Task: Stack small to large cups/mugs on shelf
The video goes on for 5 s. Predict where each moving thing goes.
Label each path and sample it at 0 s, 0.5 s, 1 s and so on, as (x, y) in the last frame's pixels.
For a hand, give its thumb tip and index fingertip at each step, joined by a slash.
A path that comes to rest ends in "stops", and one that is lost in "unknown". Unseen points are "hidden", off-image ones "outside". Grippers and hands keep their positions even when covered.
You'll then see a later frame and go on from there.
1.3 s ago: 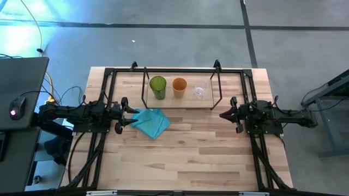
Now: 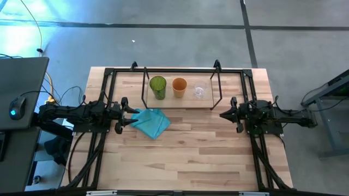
hand with black sleeve: outside outside outside outside outside outside outside outside (6, 101)/(17, 102) (13, 100)/(26, 101) (13, 101)/(26, 101)
hand with blue sleeve on the right: outside outside outside outside outside outside outside outside (333, 57)/(336, 58) (326, 75)/(329, 71) outside

